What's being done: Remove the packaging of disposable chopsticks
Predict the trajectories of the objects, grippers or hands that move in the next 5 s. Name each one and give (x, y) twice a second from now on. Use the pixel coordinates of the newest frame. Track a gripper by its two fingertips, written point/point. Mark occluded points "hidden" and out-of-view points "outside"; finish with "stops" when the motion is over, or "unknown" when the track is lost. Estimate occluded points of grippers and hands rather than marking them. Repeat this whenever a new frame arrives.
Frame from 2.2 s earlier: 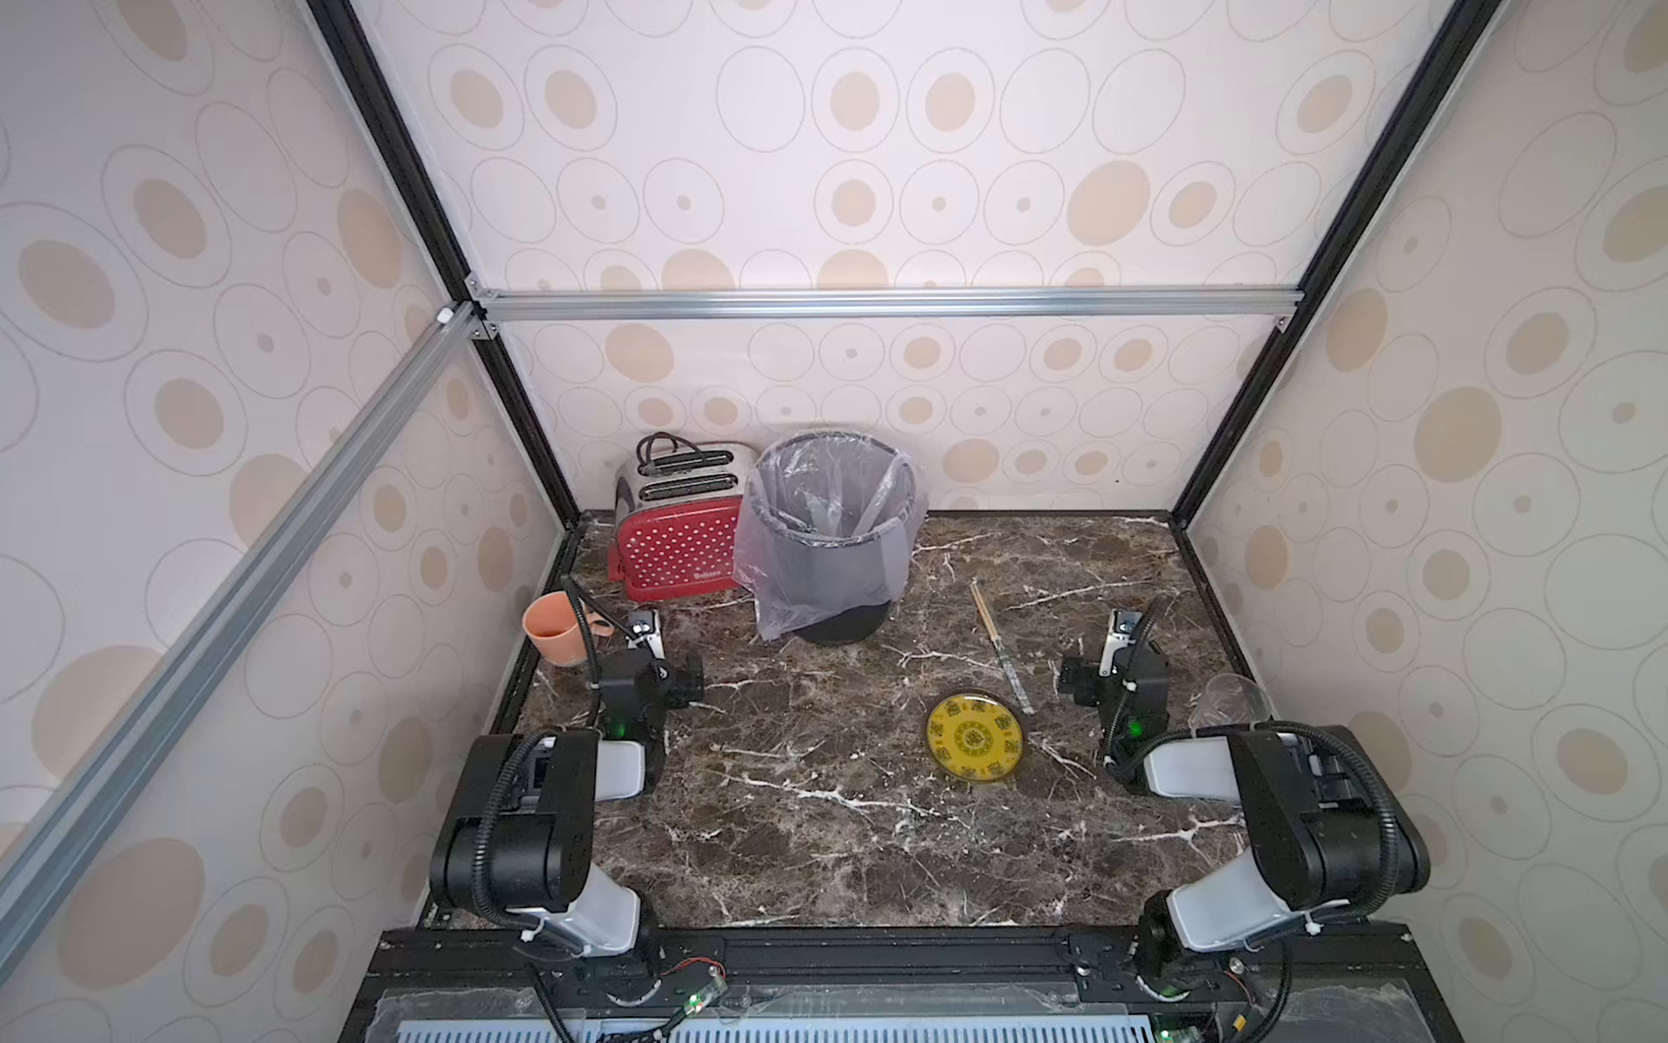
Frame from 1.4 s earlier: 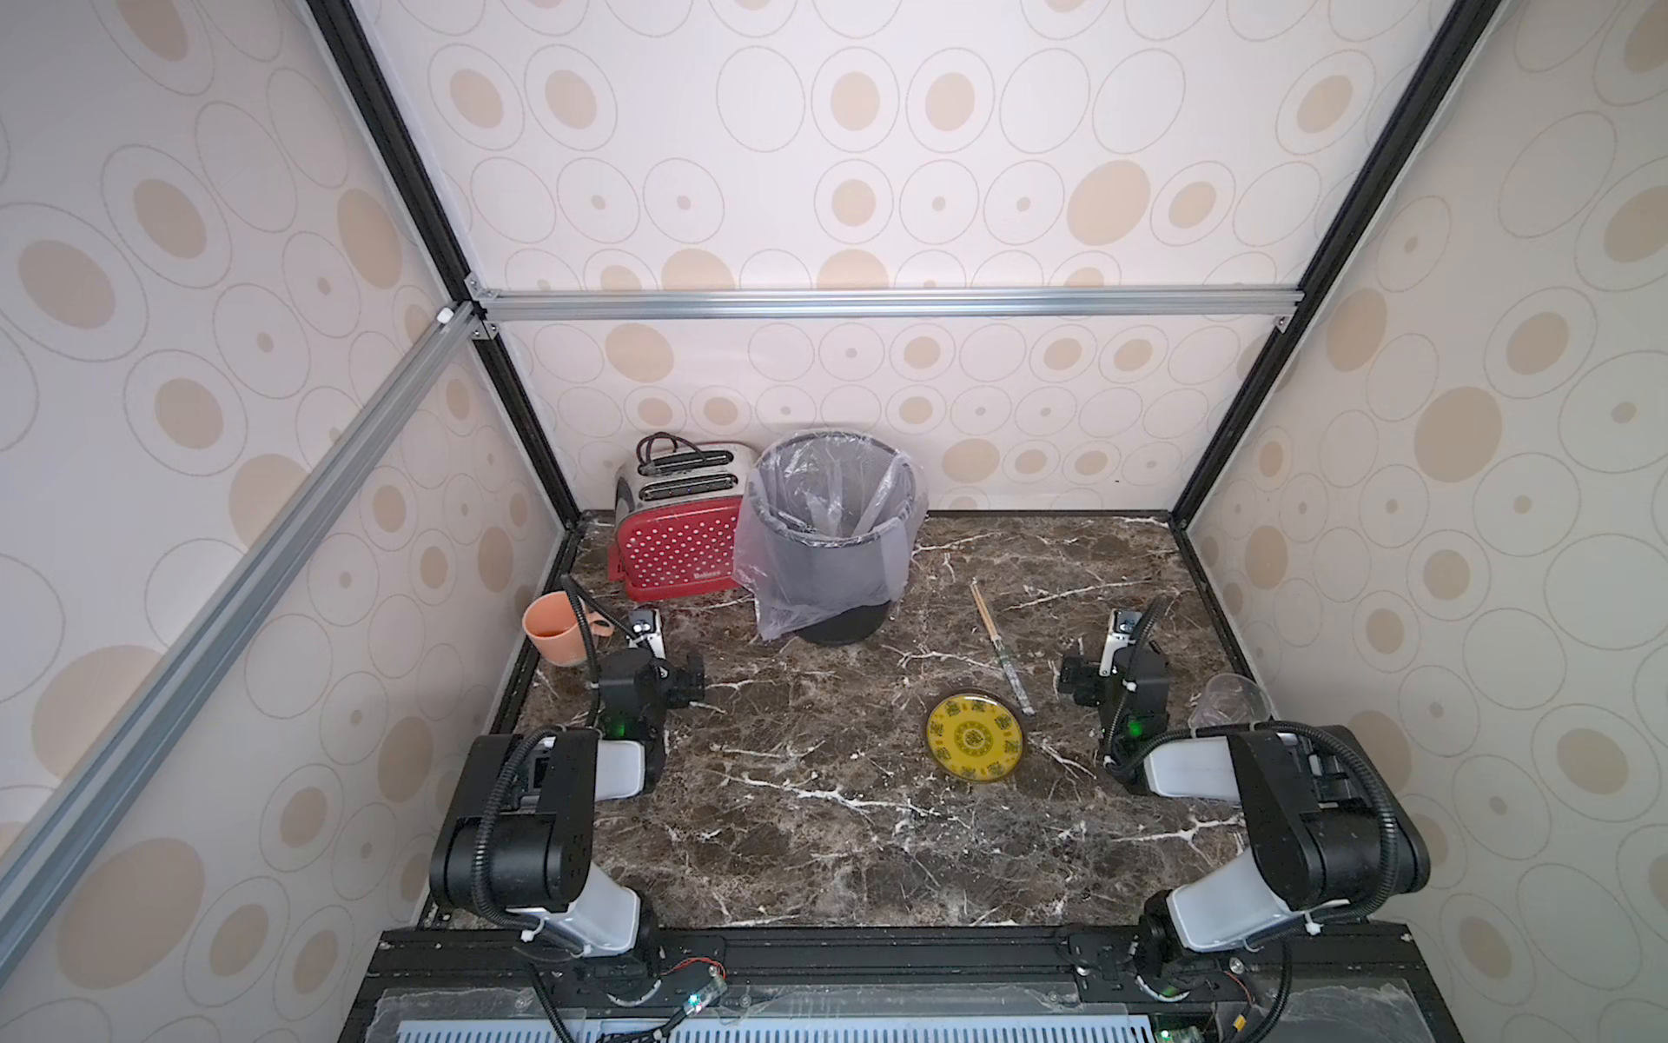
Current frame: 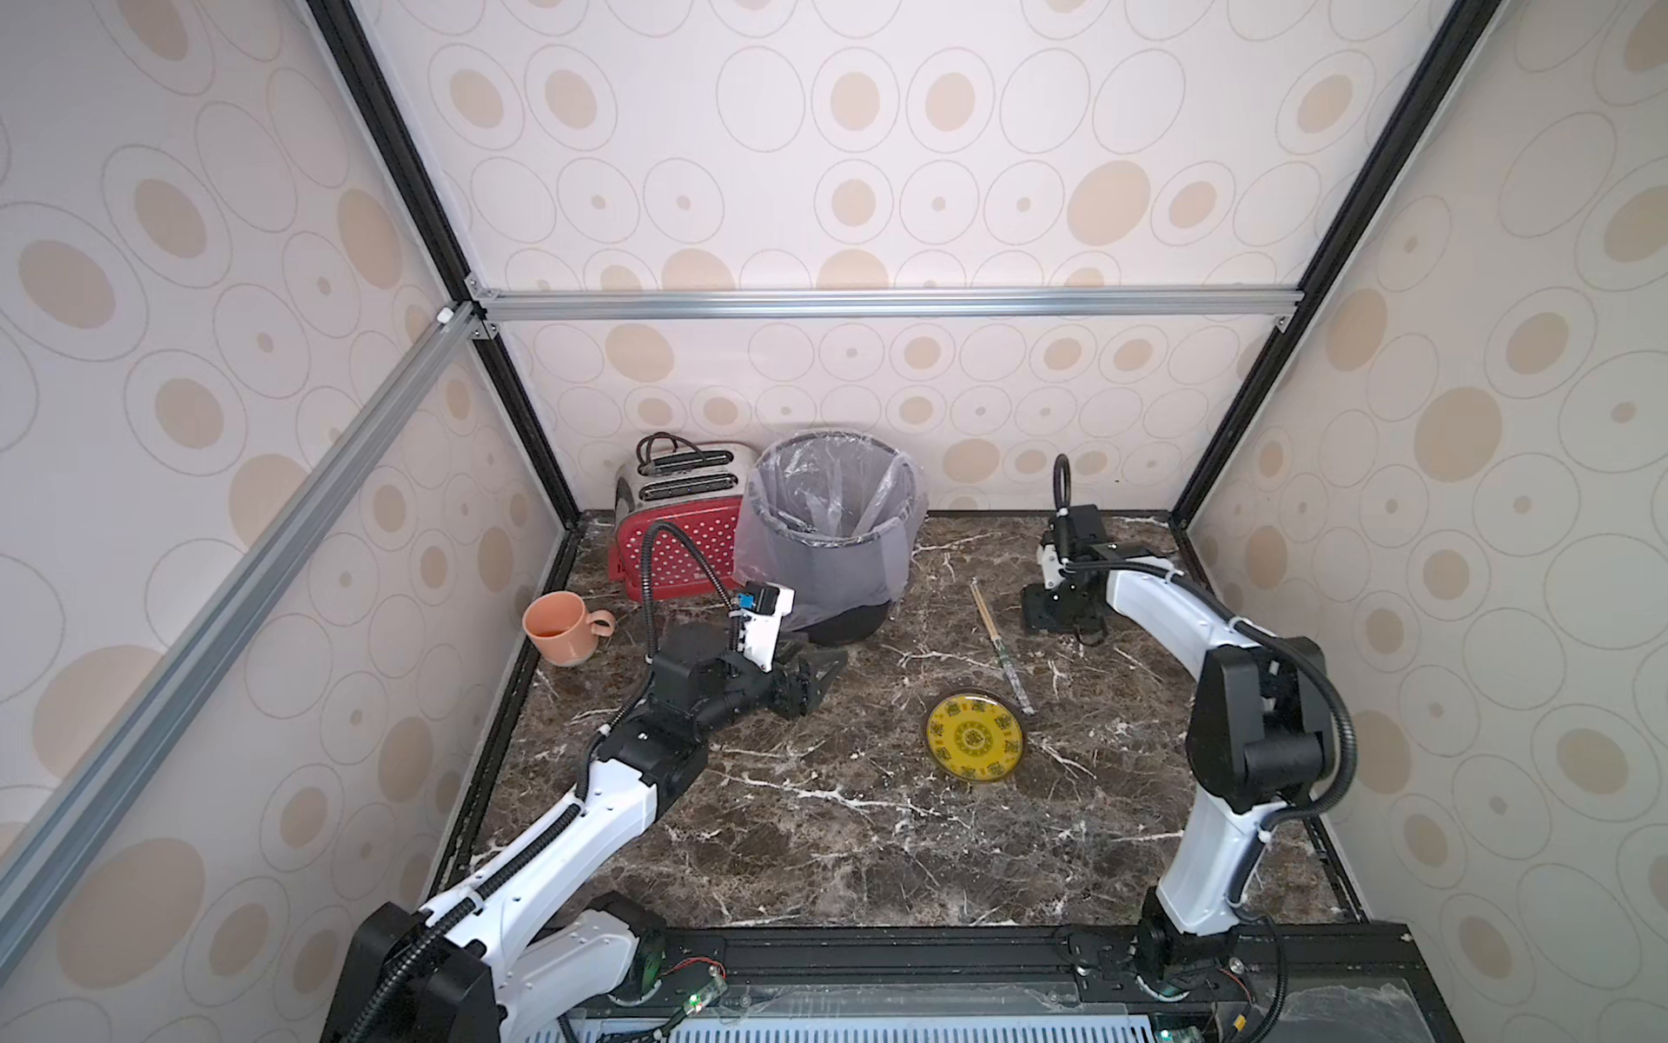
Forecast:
wooden chopsticks: (998, 639) (998, 639) (1000, 639) (1005, 633) (995, 601) (949, 563) (920, 562) (919, 555) (932, 551) stops
clear plastic chopstick wrapper: (1003, 647) (1003, 647) (1004, 647) (1007, 640) (998, 607) (952, 570) (922, 567) (919, 561) (932, 559) stops
robot's left gripper: (809, 637)/(843, 651) (830, 632)/(858, 651) (836, 629)/(863, 649) (837, 632)/(865, 651) (840, 618)/(868, 634) (881, 525)/(909, 529) (895, 515)/(920, 515) (916, 508)/(917, 508) (933, 503)/(934, 503) (920, 494)/(932, 499) (894, 414)/(915, 425)
robot's right gripper: (1022, 624)/(1056, 624) (993, 654)/(1022, 652) (999, 657)/(1007, 656) (1003, 658)/(1007, 657) (1006, 627)/(1010, 627) (945, 592)/(949, 590) (920, 597)/(925, 595) (915, 601)/(924, 595) (921, 616)/(938, 600) (912, 607)/(912, 606) (913, 615)/(914, 614)

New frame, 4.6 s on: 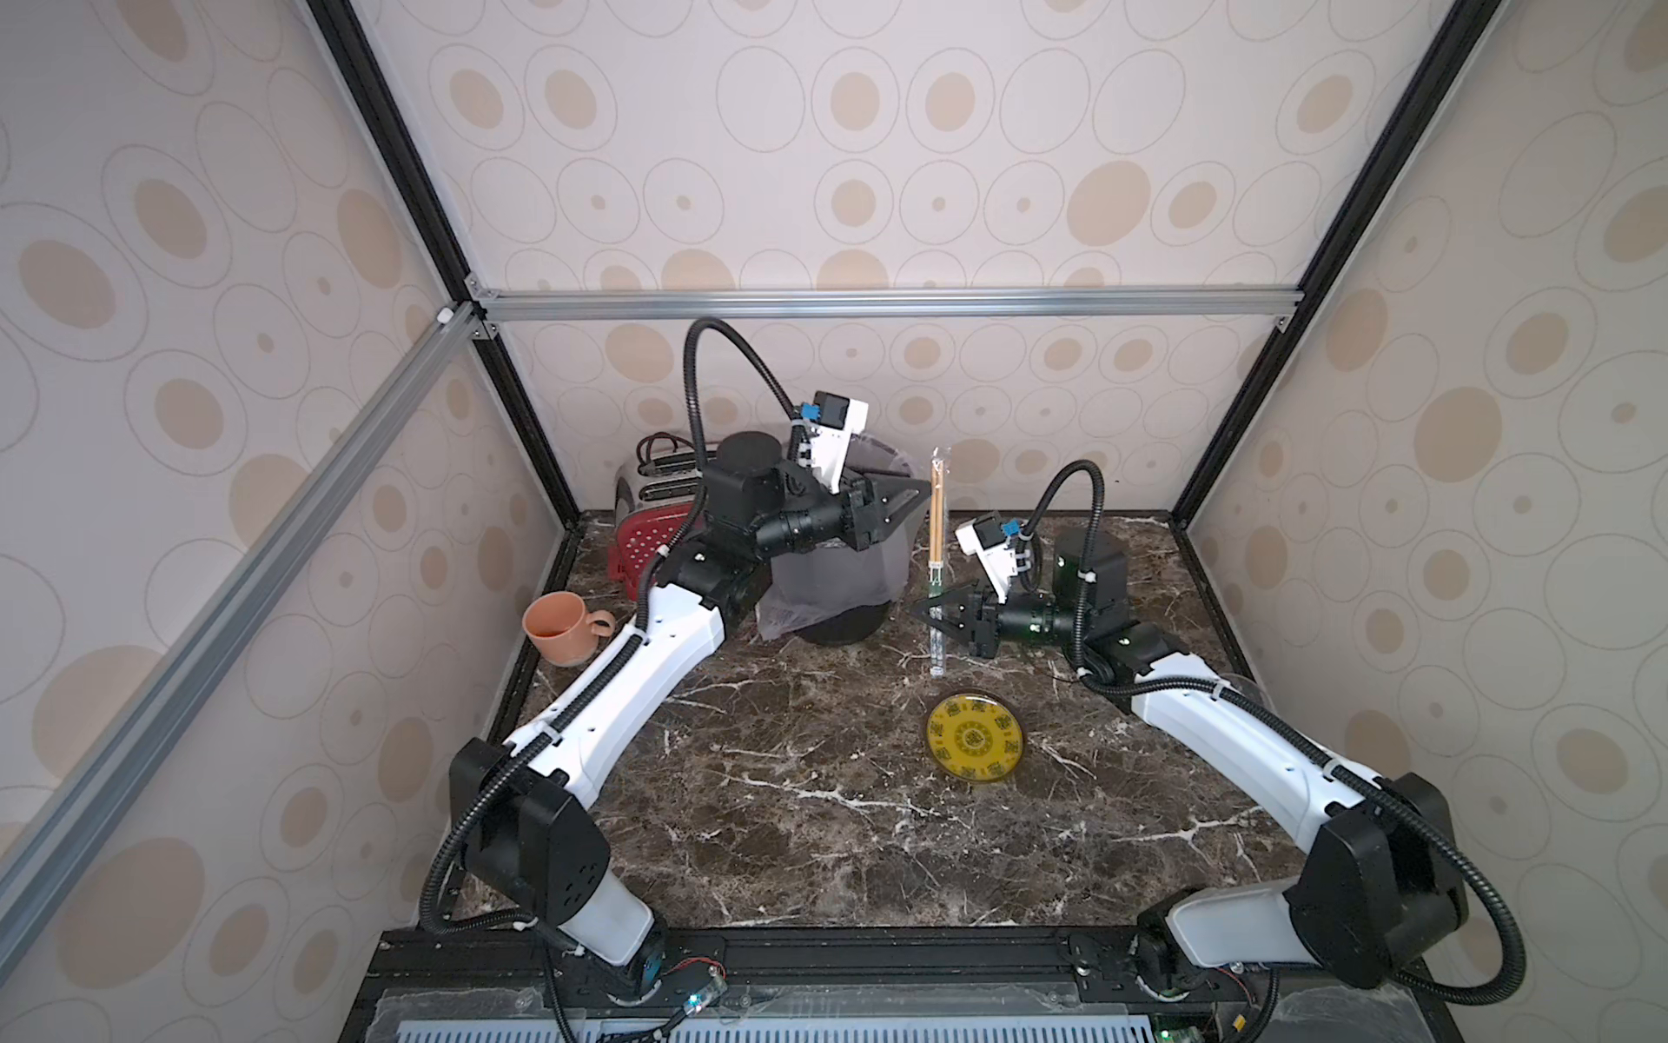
wooden chopsticks: (938, 555) (936, 563) (936, 566) (936, 566) (936, 566) (936, 566) (936, 566) (936, 566) (927, 564) (933, 537) (945, 505)
clear plastic chopstick wrapper: (938, 563) (936, 571) (936, 574) (936, 574) (936, 574) (936, 574) (936, 574) (936, 574) (927, 569) (933, 542) (945, 508)
robot's left gripper: (907, 479)/(924, 485) (899, 424)/(919, 434) (916, 458)/(933, 464) (913, 449)/(934, 457) (923, 451)/(943, 460) (936, 457)/(944, 461) (933, 458)/(948, 464) (942, 465)/(943, 465) (935, 467)/(935, 467) (940, 438)/(940, 438) (941, 447)/(941, 447)
robot's right gripper: (913, 609)/(914, 608) (912, 616)/(913, 615) (911, 618)/(912, 617) (912, 619)/(912, 617) (912, 619)/(912, 618) (911, 620)/(912, 618) (911, 620)/(912, 618) (911, 620)/(912, 618) (904, 615)/(905, 614) (908, 575)/(909, 573) (901, 562)/(902, 561)

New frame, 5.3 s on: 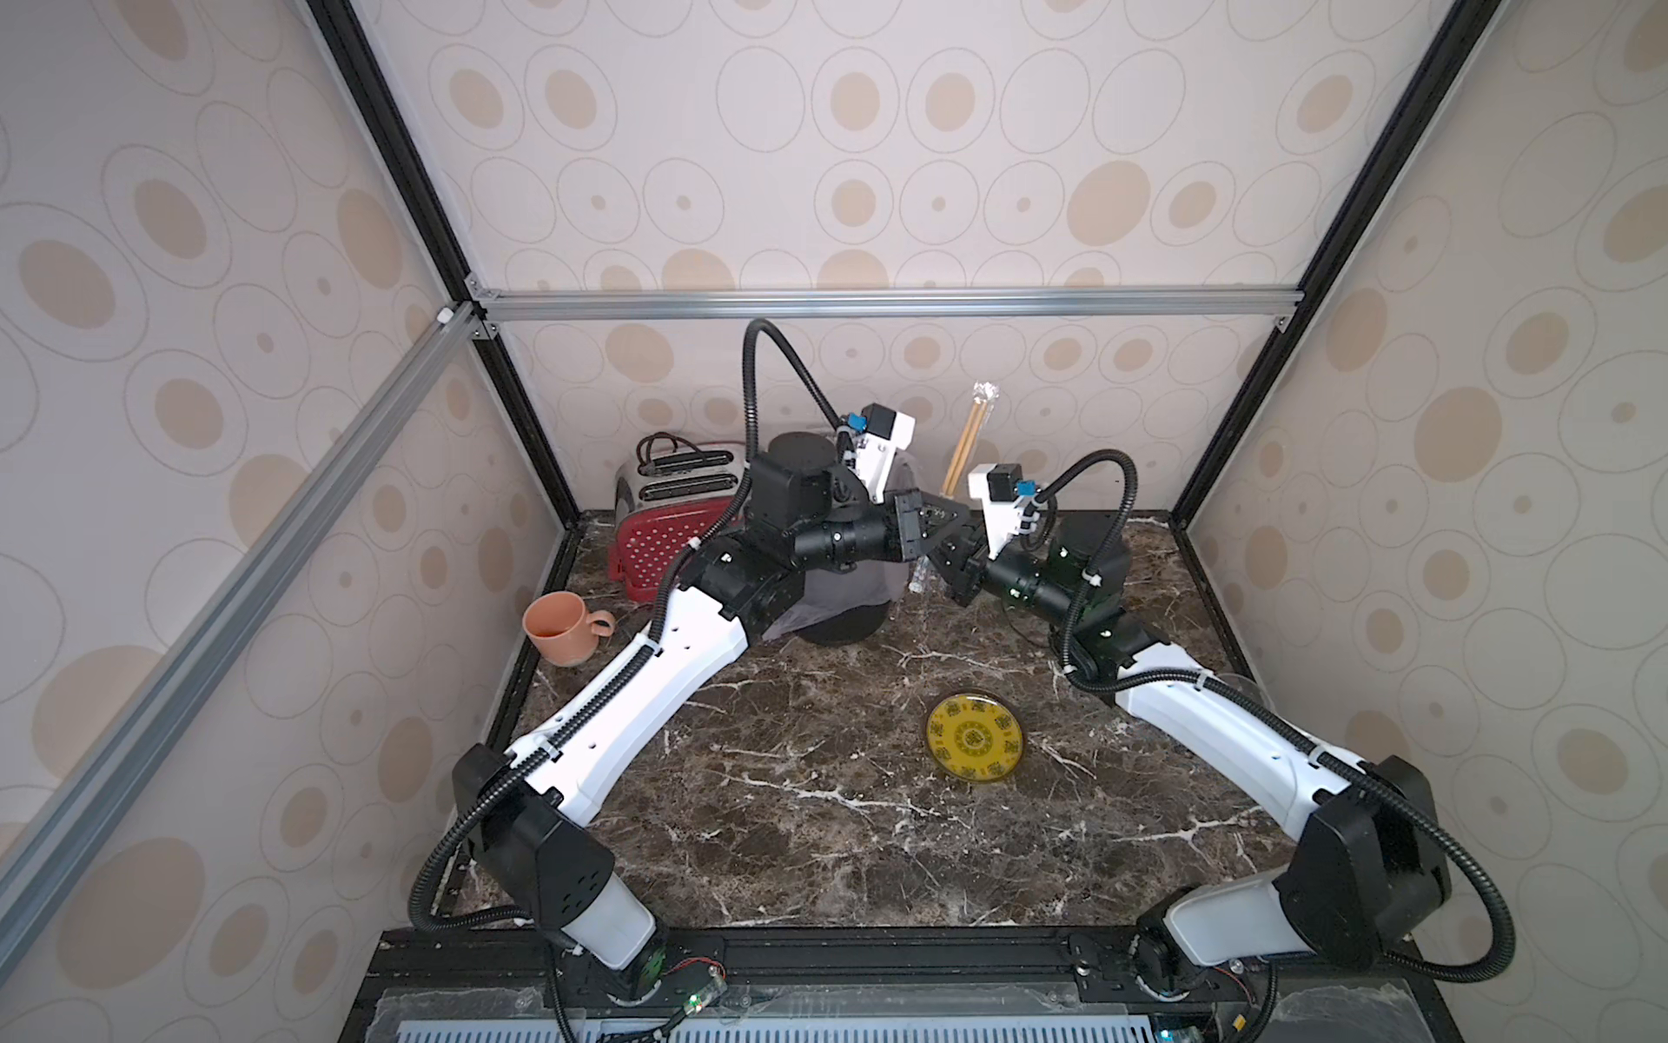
wooden chopsticks: (951, 488) (949, 503) (941, 524) (935, 528) (925, 533) (919, 532) (914, 535) (905, 537) (919, 518) (943, 485) (920, 505)
clear plastic chopstick wrapper: (951, 490) (949, 506) (941, 527) (935, 531) (925, 538) (919, 538) (914, 540) (905, 542) (917, 529) (938, 506) (918, 526)
robot's left gripper: (962, 509)/(962, 509) (951, 487)/(960, 488) (943, 450)/(966, 452) (957, 453)/(958, 454) (946, 469)/(948, 469) (946, 460)/(947, 461) (937, 474)/(938, 475) (925, 480)/(927, 481) (922, 518)/(933, 525) (925, 507)/(945, 518) (941, 474)/(941, 475)
robot's right gripper: (910, 529)/(911, 527) (909, 547)/(910, 545) (903, 570)/(904, 568) (901, 575)/(902, 573) (895, 584)/(896, 582) (889, 574)/(889, 572) (887, 581)/(887, 580) (882, 580)/(882, 578) (888, 550)/(888, 548) (906, 526)/(907, 525) (891, 549)/(892, 547)

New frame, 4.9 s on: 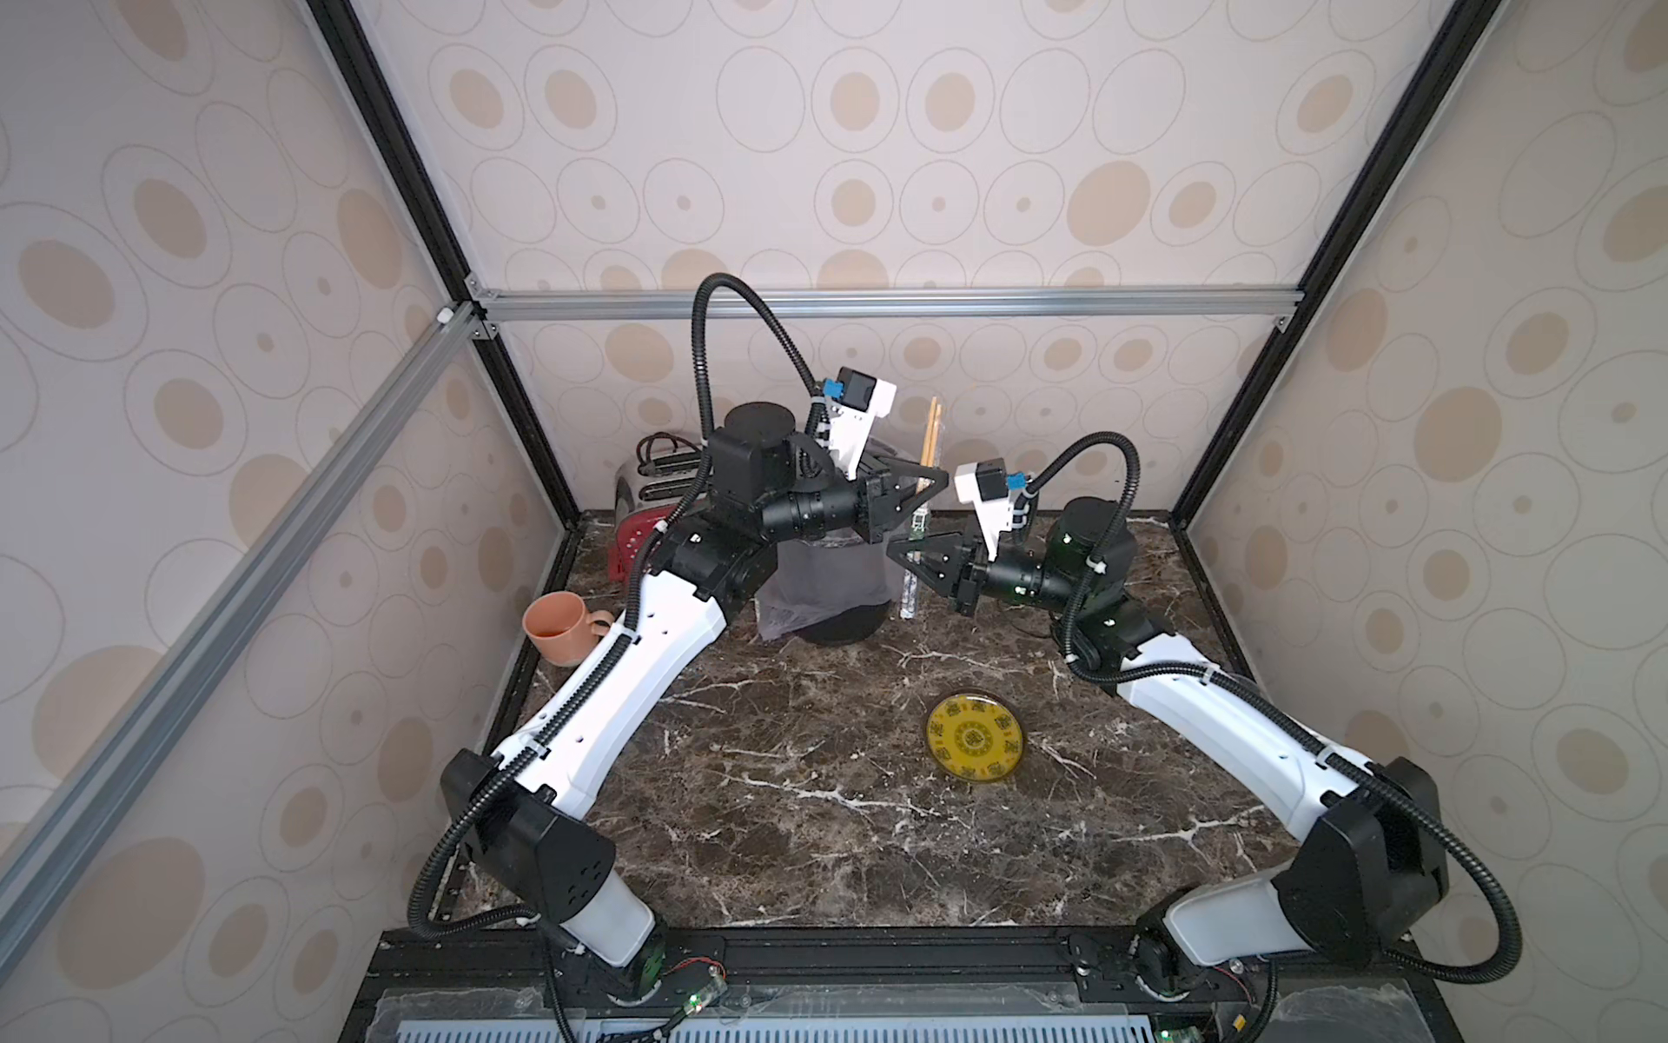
wooden chopsticks: (920, 506) (920, 501) (917, 490) (908, 495) (917, 468) (894, 496) (894, 498) (895, 498) (895, 500) (886, 509) (886, 512)
robot's left gripper: (939, 475)/(942, 477) (936, 467)/(938, 468) (934, 457)/(936, 458) (928, 474)/(929, 475) (915, 514)/(941, 523) (878, 444)/(908, 451) (879, 424)/(896, 427) (889, 427)/(890, 427) (896, 435)/(897, 435) (891, 448)/(891, 449) (891, 458)/(892, 458)
robot's right gripper: (889, 548)/(890, 546) (890, 575)/(898, 555) (899, 583)/(900, 578) (893, 592)/(893, 591) (896, 561)/(897, 559) (886, 580)/(887, 578) (887, 583)/(887, 581) (887, 583)/(888, 581) (886, 584)/(887, 583) (875, 590)/(876, 588) (876, 594)/(877, 592)

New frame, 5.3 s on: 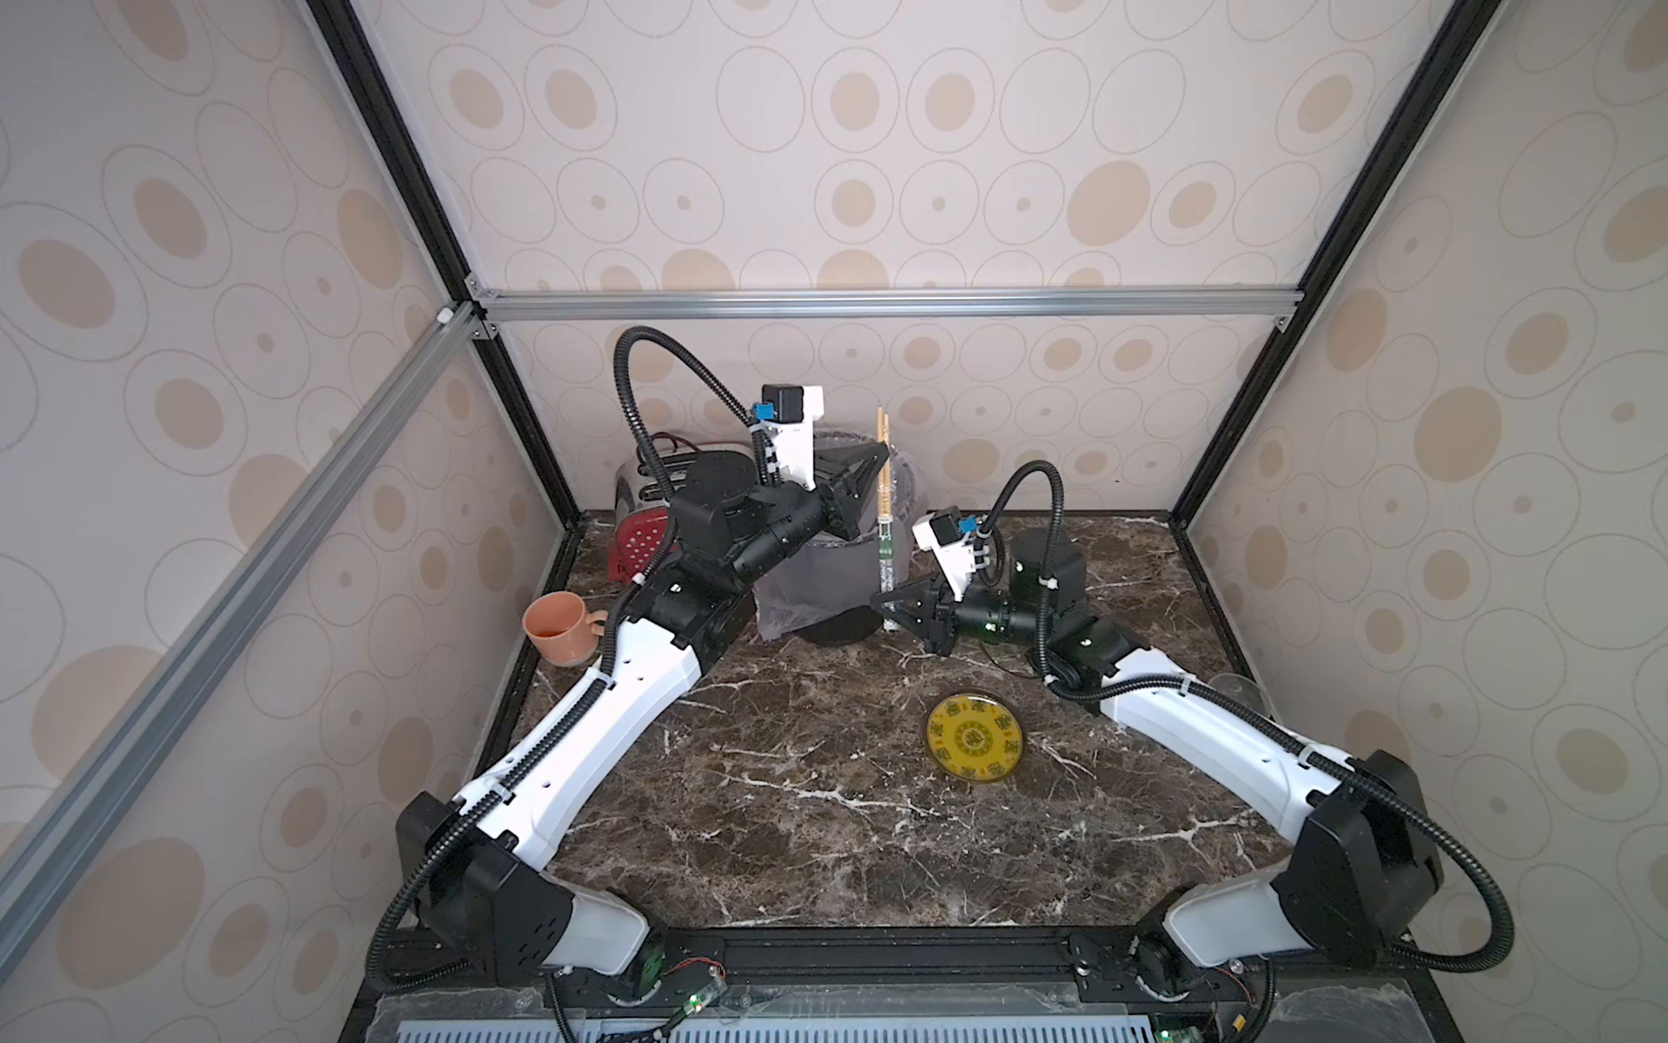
wooden chopsticks: (886, 514) (886, 521) (931, 448) (961, 411) (939, 453) (917, 495) (905, 505) (892, 514) (883, 519) (881, 522) (891, 555)
clear plastic chopstick wrapper: (886, 537) (886, 545) (924, 471) (949, 434) (930, 476) (911, 518) (900, 528) (887, 537) (879, 542) (878, 545) (888, 579)
robot's left gripper: (892, 461)/(893, 461) (894, 473)/(895, 473) (921, 540)/(921, 540) (918, 606)/(918, 606) (881, 498)/(911, 503) (889, 434)/(919, 441) (914, 441)/(924, 443) (908, 460)/(909, 460) (894, 472)/(898, 473) (895, 481)/(898, 482) (891, 490)/(892, 490)
robot's right gripper: (875, 594)/(876, 593) (875, 598)/(876, 597) (887, 544)/(888, 543) (903, 497)/(905, 495) (885, 574)/(886, 572) (878, 588)/(879, 586) (874, 592)/(875, 590) (867, 602)/(868, 601) stops

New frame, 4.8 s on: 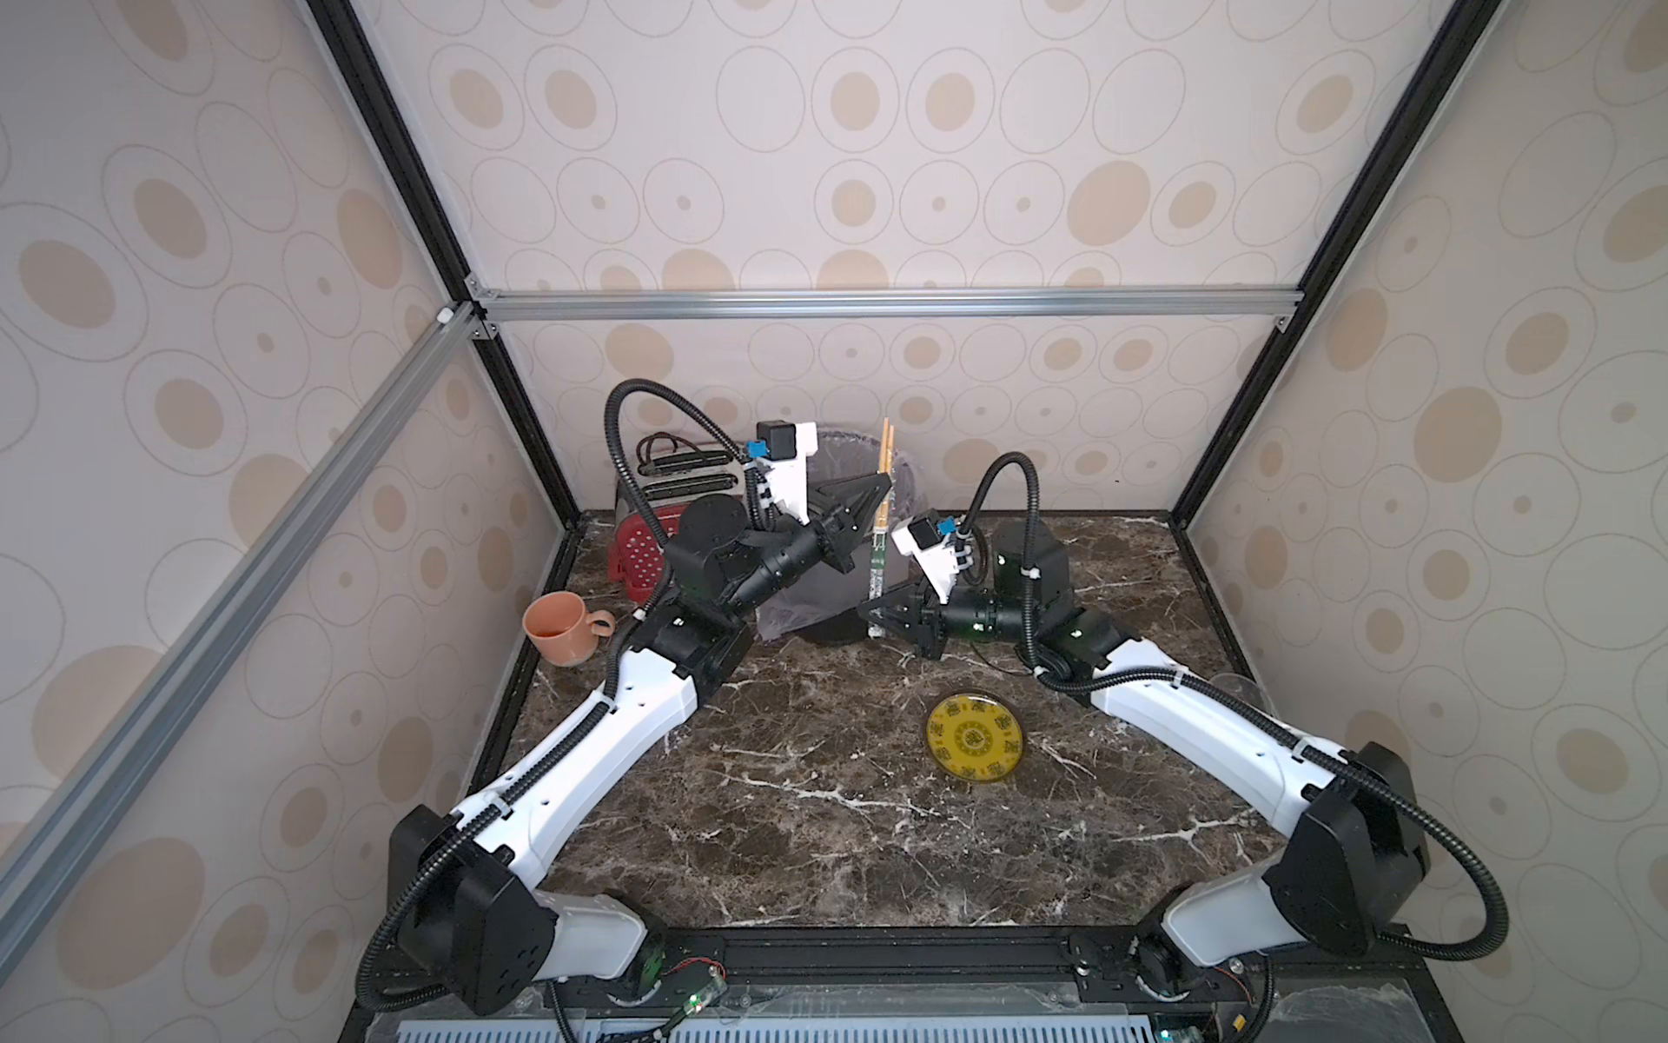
wooden chopsticks: (881, 524) (897, 591) (894, 612) (898, 614) (899, 609) (899, 606) (900, 597) (906, 569) (910, 553) (911, 548) (917, 527)
clear plastic chopstick wrapper: (878, 548) (893, 614) (888, 633) (892, 634) (894, 630) (894, 627) (895, 618) (899, 592) stops
robot's left gripper: (893, 490)/(895, 490) (900, 546)/(901, 547) (906, 567)/(907, 568) (910, 560)/(911, 561) (911, 559)/(912, 559) (911, 560)/(912, 560) (900, 589)/(911, 595) (883, 638)/(896, 644) (882, 656)/(891, 660) (885, 658)/(885, 659) (863, 696)/(864, 696)
robot's right gripper: (862, 602)/(863, 601) (879, 586)/(894, 562) (920, 508)/(927, 489) (909, 513)/(912, 504) (909, 513)/(911, 505) (908, 511)/(908, 511) (910, 504)/(910, 503) (923, 471)/(923, 470) (923, 468)/(924, 467) (924, 466)/(924, 466) (943, 437)/(943, 436)

